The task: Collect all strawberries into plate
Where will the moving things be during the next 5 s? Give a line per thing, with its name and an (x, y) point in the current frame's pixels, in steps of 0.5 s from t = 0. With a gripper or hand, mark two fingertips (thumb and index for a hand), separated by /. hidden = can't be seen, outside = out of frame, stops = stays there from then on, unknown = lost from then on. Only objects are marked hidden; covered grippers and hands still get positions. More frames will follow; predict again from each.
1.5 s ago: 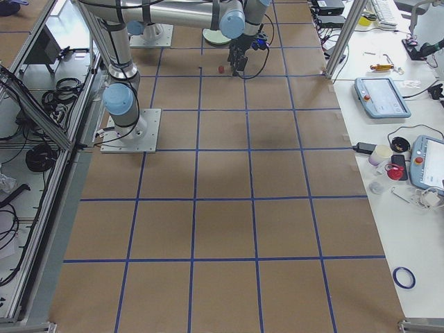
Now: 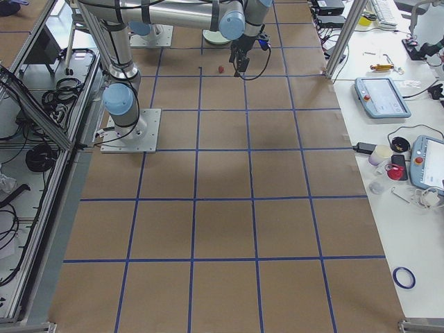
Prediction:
office chair draped with beige cloth: (80, 6) (78, 18) (75, 30) (72, 43) (69, 56) (70, 78) (72, 99) (69, 112) (66, 122) (62, 131) (58, 139)
human hand: outside outside outside outside (53, 14)/(46, 22) (57, 43)/(50, 49) (56, 82)/(51, 87) (51, 99)/(45, 106) (47, 104)/(40, 115) (42, 117)/(36, 129) (38, 130)/(32, 144)
robot's left gripper: (231, 32)/(230, 35) (224, 27)/(222, 30) (223, 24)/(220, 30) (228, 20)/(224, 29) (227, 27)/(227, 37) (220, 40)/(224, 50) (215, 51)/(222, 60) (216, 57)/(224, 66) (216, 61)/(224, 69) (218, 65)/(222, 70) (222, 65)/(224, 68)

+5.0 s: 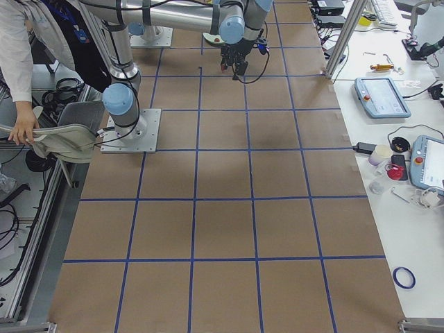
red strawberry: (223, 68) hidden hidden hidden hidden hidden hidden (223, 29) stops
office chair draped with beige cloth: (58, 139) (56, 154) (55, 169) (52, 173) stops
human hand: (38, 129)/(32, 143) (33, 149)/(27, 165) (28, 169)/(22, 186) (57, 119)/(54, 131) (79, 78)/(78, 86) outside outside outside outside outside outside
robot's left gripper: (221, 65)/(224, 68) (232, 53)/(234, 56) (232, 34)/(232, 38) (225, 24)/(224, 27) (224, 22)/(222, 27) (232, 11)/(229, 20) outside/(241, 3) outside outside/(236, 5) outside/(236, 3) outside
robot's right gripper: (229, 66)/(234, 79) (230, 67)/(234, 80) (230, 68)/(234, 81) (230, 68)/(235, 81) (230, 68)/(235, 81) (230, 67)/(235, 81) (232, 66)/(236, 79) (239, 55)/(243, 69) (242, 47)/(244, 61) (240, 48)/(242, 62) (239, 50)/(241, 64)

